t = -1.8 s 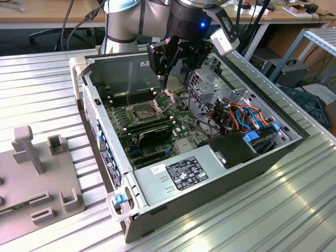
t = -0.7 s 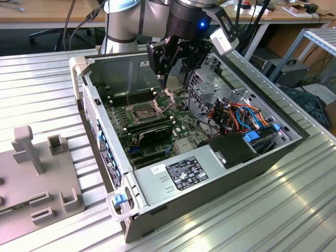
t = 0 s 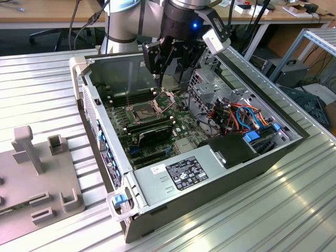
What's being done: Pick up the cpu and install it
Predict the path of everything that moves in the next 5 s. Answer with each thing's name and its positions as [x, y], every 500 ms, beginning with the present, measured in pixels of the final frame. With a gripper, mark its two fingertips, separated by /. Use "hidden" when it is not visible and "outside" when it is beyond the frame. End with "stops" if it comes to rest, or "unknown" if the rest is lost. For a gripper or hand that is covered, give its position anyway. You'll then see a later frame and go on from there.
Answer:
square silver CPU: [170, 82] [170, 82] [170, 82] [170, 82] [169, 83] [169, 84] [169, 85] [169, 86] [169, 86] [167, 88] [165, 90]
gripper: [176, 82]/[159, 86] [176, 82]/[159, 86] [176, 82]/[159, 86] [176, 82]/[159, 86] [175, 82]/[159, 86] [175, 84]/[159, 88] [175, 85]/[158, 89] [175, 85]/[158, 89] [175, 85]/[158, 89] [174, 88]/[158, 92] [172, 89]/[156, 93]

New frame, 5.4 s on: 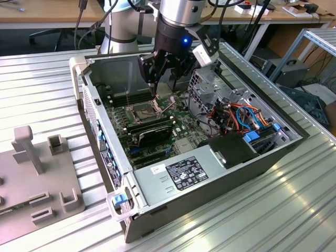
square silver CPU: [164, 90] [161, 88] [159, 89] [157, 91] [155, 93] [154, 94] [152, 95] [151, 96] stops
gripper: [170, 89]/[154, 93] [167, 88]/[152, 91] [165, 88]/[150, 92] [163, 90]/[148, 94] [162, 92]/[147, 95] [160, 93]/[146, 97] [159, 95]/[144, 99] [157, 96]/[143, 99] stops

